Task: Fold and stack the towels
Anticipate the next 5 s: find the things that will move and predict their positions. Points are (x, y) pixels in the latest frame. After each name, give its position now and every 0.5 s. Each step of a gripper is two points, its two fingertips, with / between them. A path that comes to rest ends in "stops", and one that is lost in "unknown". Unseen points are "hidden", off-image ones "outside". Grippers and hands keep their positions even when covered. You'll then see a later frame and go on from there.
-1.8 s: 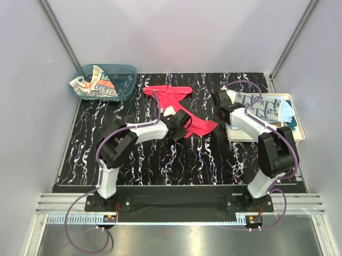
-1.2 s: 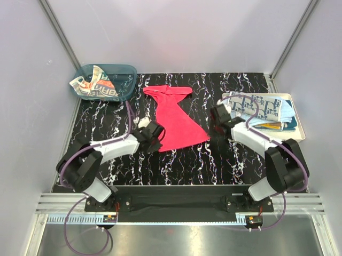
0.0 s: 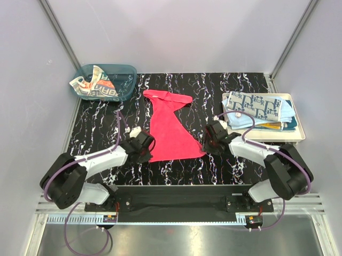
red towel: (170, 129) (170, 129) (170, 129) (170, 128) (174, 108) (171, 109) (175, 117) (178, 109) (181, 104) (181, 111) (182, 113)
robot's left gripper: (148, 158)/(148, 158) (146, 158)/(149, 157) (149, 159)/(154, 157) (151, 158)/(151, 158) (149, 111)/(149, 111) (123, 70)/(123, 70) (125, 70)/(125, 70) (147, 58)/(147, 58) (150, 64)/(150, 64) (154, 97)/(154, 97) (156, 110)/(156, 110)
robot's right gripper: (202, 150)/(208, 151) (204, 151)/(205, 151) (204, 151)/(204, 151) (205, 150)/(205, 150) (202, 105)/(202, 105) (216, 59)/(216, 59) (212, 55)/(212, 55) (208, 59)/(208, 59) (208, 63)/(208, 63) (208, 95)/(208, 95) (211, 114)/(211, 114)

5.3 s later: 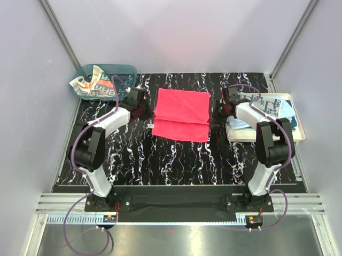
red towel: (182, 115) (181, 116) (181, 117) (181, 119) (181, 121) (180, 121) (180, 122) (181, 123) (182, 125) (181, 125) (182, 128)
robot's left gripper: (154, 116)/(154, 116) (152, 115)/(152, 115) (152, 121)/(152, 121) (151, 117)/(151, 117) (150, 124)/(150, 124) (149, 119)/(149, 119) (149, 130)/(149, 130) (150, 137)/(150, 137) (150, 133)/(150, 133) (150, 131)/(150, 131) (149, 134)/(149, 134)
robot's right gripper: (209, 122)/(209, 122) (208, 121)/(208, 121) (208, 125)/(208, 125) (208, 121)/(208, 121) (207, 131)/(207, 131) (208, 123)/(208, 123) (206, 136)/(206, 136) (205, 145)/(205, 145) (205, 140)/(205, 140) (206, 138)/(206, 138) (203, 148)/(203, 148)

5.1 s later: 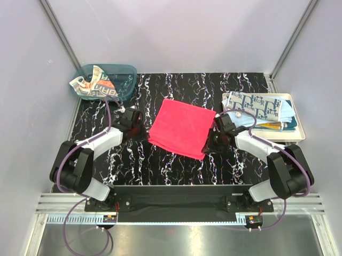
red towel: (182, 129) (182, 129) (182, 129) (181, 131) (174, 136) (173, 140) (172, 142) (173, 142) (175, 137) stops
robot's left gripper: (148, 136)/(148, 136) (143, 141)/(150, 138) (151, 127)/(157, 125) (156, 137)/(161, 136) (149, 149)/(153, 146) (147, 141)/(153, 137) (141, 115)/(147, 113) (144, 115)/(150, 114) (138, 113)/(144, 110) (141, 111)/(148, 108) (144, 114)/(151, 112)
robot's right gripper: (202, 151)/(204, 152) (203, 154)/(207, 155) (200, 152)/(202, 153) (201, 156)/(201, 157) (197, 160)/(197, 160) (199, 150)/(202, 151) (202, 120)/(205, 120) (203, 119)/(204, 119) (204, 113)/(204, 113) (203, 105)/(204, 105) (203, 112)/(206, 112)

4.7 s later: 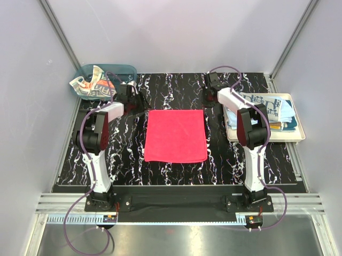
red towel: (176, 137) (176, 137) (176, 137) (176, 137) (176, 136) (175, 126) (174, 117) (173, 120) (173, 123) (173, 126) (173, 127)
robot's left gripper: (144, 111)/(150, 108) (146, 115)/(153, 113) (144, 114)/(150, 113) (146, 114)/(152, 112) (150, 112)/(150, 112) (151, 103)/(151, 103) (148, 95)/(148, 95) (148, 108)/(148, 108) (144, 116)/(144, 116) (144, 120)/(144, 120) (144, 126)/(144, 126)
robot's right gripper: (203, 106)/(205, 107) (204, 113)/(207, 114) (202, 113)/(205, 113) (201, 112)/(204, 112) (202, 112)/(202, 112) (202, 103)/(202, 103) (205, 96)/(205, 96) (206, 110)/(206, 110) (203, 121)/(203, 121) (204, 123)/(204, 123) (205, 127)/(205, 127)

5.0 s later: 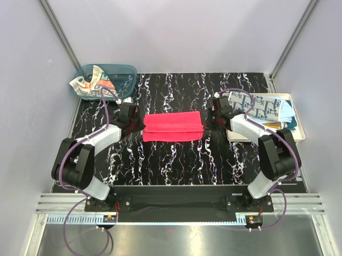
red towel: (173, 127) (172, 128) (172, 128) (172, 129) (172, 131) (172, 131) (172, 132) (173, 132) (173, 132) (178, 133) (194, 126)
robot's left gripper: (144, 126)/(144, 126) (142, 130)/(144, 130) (139, 126)/(144, 124) (149, 135)/(153, 134) (147, 139)/(150, 138) (160, 122)/(164, 121) (172, 140)/(175, 140) (173, 141)/(176, 141) (173, 141)/(176, 141) (173, 135)/(176, 135) (159, 120)/(163, 120)
robot's right gripper: (205, 128)/(205, 128) (204, 131)/(204, 131) (203, 128)/(207, 129) (196, 134)/(199, 134) (196, 136)/(199, 137) (196, 122)/(202, 123) (195, 127)/(205, 129) (193, 128)/(201, 129) (193, 131)/(198, 131) (199, 132)/(199, 132) (214, 113)/(214, 113)

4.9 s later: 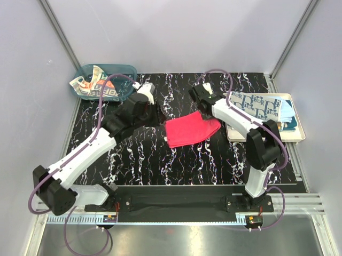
red towel: (191, 129) (215, 107) (221, 99) (229, 95) (240, 96) (252, 102) (253, 105) stops
robot's left gripper: (161, 118)/(166, 118) (155, 126)/(159, 127) (156, 127)/(161, 128) (158, 128)/(162, 129) (159, 131)/(163, 131) (160, 132)/(165, 133) (161, 133)/(165, 134) (160, 132)/(165, 132) (132, 93)/(138, 89) (103, 92)/(109, 85) (99, 90)/(104, 82)
robot's right gripper: (213, 117)/(213, 117) (226, 87)/(226, 87) (231, 77)/(231, 77) (242, 64)/(242, 64) (260, 77)/(260, 77) (280, 97)/(280, 97) (274, 98)/(284, 102) (235, 98)/(243, 102) (207, 115)/(215, 116) (202, 116)/(210, 117) (198, 119)/(206, 120)

